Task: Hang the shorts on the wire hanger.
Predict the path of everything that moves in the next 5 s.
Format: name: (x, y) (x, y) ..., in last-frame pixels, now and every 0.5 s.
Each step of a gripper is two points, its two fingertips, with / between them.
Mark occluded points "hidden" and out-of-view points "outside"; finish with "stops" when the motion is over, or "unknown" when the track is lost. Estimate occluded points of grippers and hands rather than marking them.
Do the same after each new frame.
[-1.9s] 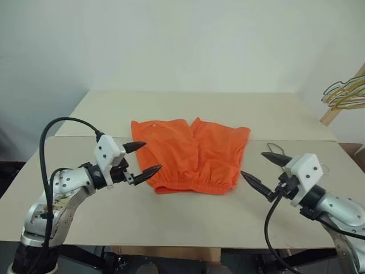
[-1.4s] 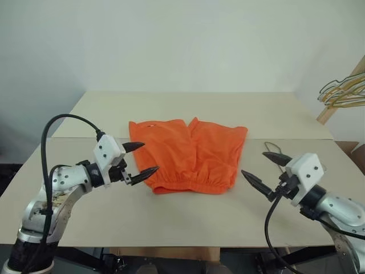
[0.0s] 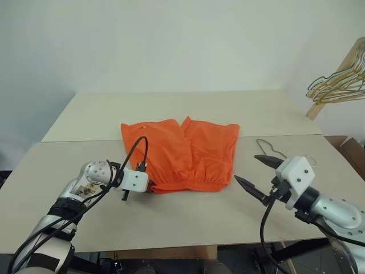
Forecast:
orange shorts: (181, 154) (189, 155) (197, 160) (200, 165) (200, 165) (201, 165) (209, 166) (211, 168) (212, 169) (200, 163) (188, 172)
wire hanger: (282, 164) (283, 165) (282, 165) (283, 165) (284, 166) (287, 166) (292, 169) (290, 168) (288, 168) (276, 162) (277, 162)
left gripper: (157, 184)/(156, 190) (172, 184)/(172, 188) (198, 189)/(197, 197) (195, 182)/(191, 203) (175, 179)/(167, 207) (172, 182)/(165, 211) (161, 174)/(156, 200) (153, 163)/(149, 186) (150, 171)/(148, 178) (138, 185)/(136, 189) (133, 216)/(132, 219)
right gripper: (253, 156)/(234, 175) (249, 167)/(234, 190) (248, 176)/(235, 201) (238, 184)/(228, 211) (215, 197)/(211, 226) (206, 203)/(204, 214) (221, 207)/(220, 213) (230, 210)/(229, 215) (231, 210)/(230, 216) (232, 193)/(231, 198) (230, 194)/(230, 199)

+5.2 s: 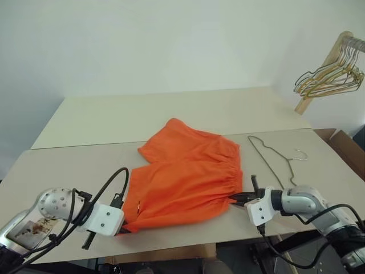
orange shorts: (184, 177) (187, 178) (187, 178) (189, 176) stops
wire hanger: (279, 163) (281, 164) (279, 164) (281, 163) (282, 163) (283, 163) (284, 163) (285, 162) (284, 161) (282, 156) (276, 144)
left gripper: (132, 229)/(131, 232) (140, 228)/(139, 231) (143, 230)/(142, 232) (145, 227)/(143, 232) (149, 222)/(144, 240) (150, 207)/(144, 235) (145, 158)/(147, 187) (162, 147)/(170, 174) (163, 150)/(170, 177) (163, 147)/(170, 174) (165, 140)/(173, 166)
right gripper: (229, 197)/(230, 203) (233, 190)/(236, 208) (235, 192)/(237, 211) (240, 192)/(242, 198) (244, 183)/(247, 196) (252, 176)/(252, 195) (278, 176)/(264, 195) (300, 173)/(285, 183) (304, 174)/(289, 182) (300, 175)/(293, 180) (296, 166)/(295, 168)

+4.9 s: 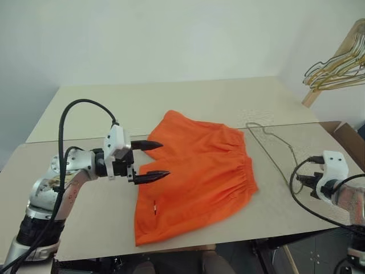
orange shorts: (191, 177) (190, 177) (186, 179) (184, 179) (181, 180) (182, 180) (184, 180) (191, 179) (192, 179) (193, 179) (197, 178)
wire hanger: (281, 153) (257, 110) (214, 124) (209, 123) (204, 124) (201, 130) (198, 148) (201, 150) (198, 147) (207, 157) (280, 166)
left gripper: (164, 145)/(171, 172) (169, 118)/(181, 141) (168, 128)/(174, 151) (171, 141)/(175, 155) (175, 151)/(175, 153) (170, 153)/(170, 156) (165, 160)/(164, 162) (167, 162)/(167, 164) (164, 159)/(164, 161) (158, 146)/(158, 166) (165, 135)/(170, 158)
right gripper: (297, 176)/(296, 178) (294, 126)/(292, 127) (258, 115)/(256, 118) (254, 112)/(252, 115) (250, 112)/(248, 115) (250, 120)/(240, 139) (245, 128)/(236, 154) (231, 148)/(227, 167) (226, 161)/(225, 163) (234, 184)/(234, 187) (279, 207)/(279, 209)

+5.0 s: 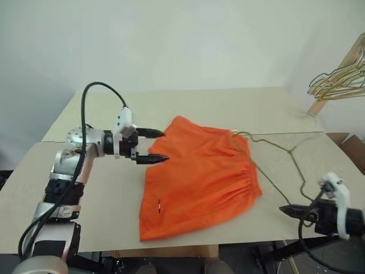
orange shorts: (197, 178) (191, 179) (191, 180) (192, 180) (191, 179) (189, 179) (186, 178) (180, 177) (176, 178) (177, 176) (176, 175)
wire hanger: (280, 166) (297, 186) (286, 182) (285, 185) (280, 182) (273, 181) (265, 183) (257, 188) (251, 179) (242, 172) (240, 174)
left gripper: (165, 135)/(170, 158) (177, 139)/(179, 164) (175, 142)/(176, 167) (173, 142)/(174, 168) (171, 142)/(173, 167) (169, 143)/(172, 169) (167, 144)/(170, 170) (166, 147)/(168, 174) (168, 150)/(169, 177) (166, 151)/(166, 178) (164, 151)/(165, 179)
right gripper: (279, 207)/(279, 209) (287, 221)/(287, 223) (285, 221)/(285, 223) (285, 225)/(285, 227) (280, 219)/(280, 221) (272, 216)/(272, 218) (267, 219)/(267, 221) (263, 227)/(263, 228) (256, 214)/(256, 216) (244, 204)/(244, 206) (242, 207)/(242, 208)

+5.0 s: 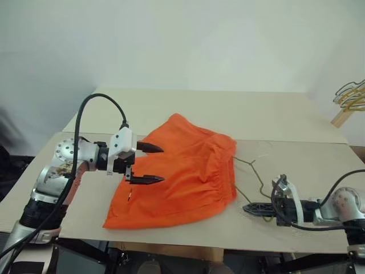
orange shorts: (176, 175) (172, 175) (172, 176) (172, 173) (175, 170) (173, 169) (165, 179) (160, 183) (157, 185) stops
wire hanger: (240, 174) (238, 169) (236, 164) (234, 160) (235, 155) (228, 143) (205, 156) (197, 163) (196, 162) (199, 158) (194, 156)
left gripper: (164, 151)/(165, 179) (164, 151)/(164, 179) (169, 162)/(169, 189) (169, 161)/(170, 188) (168, 161)/(168, 188) (167, 155)/(168, 182) (159, 125)/(158, 153) (167, 133)/(158, 160) (171, 152)/(162, 171) (166, 159)/(163, 164) (164, 158)/(163, 161)
right gripper: (242, 207)/(242, 208) (236, 199)/(236, 201) (231, 193)/(231, 195) (228, 187)/(228, 189) (227, 181)/(227, 183) (227, 174)/(227, 176) stops

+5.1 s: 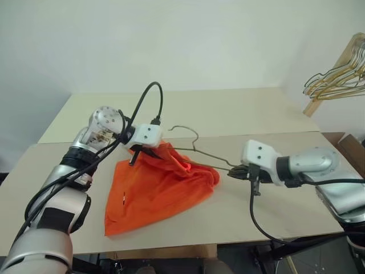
orange shorts: (155, 184) (152, 184) (153, 181) (151, 181) (155, 180) (162, 181) (169, 185) (176, 188) stops
wire hanger: (193, 155) (190, 152) (190, 131) (192, 131) (193, 132) (190, 135) (183, 145) (176, 155) (174, 158) (170, 159) (167, 160)
left gripper: (164, 158)/(163, 160) (160, 155)/(159, 157) (163, 144)/(161, 146) (163, 143)/(162, 146) (164, 143)/(162, 145) (160, 146)/(159, 148) (154, 153)/(153, 155) (148, 160)/(147, 162) (145, 163)/(144, 164) (144, 163)/(143, 165) (144, 166)/(143, 168)
right gripper: (228, 172)/(227, 175) (250, 160)/(240, 182) (285, 174)/(268, 188) (231, 180)/(216, 192) (210, 176)/(201, 183) (213, 174)/(211, 176) (222, 173)/(221, 176) (232, 173)/(232, 175) stops

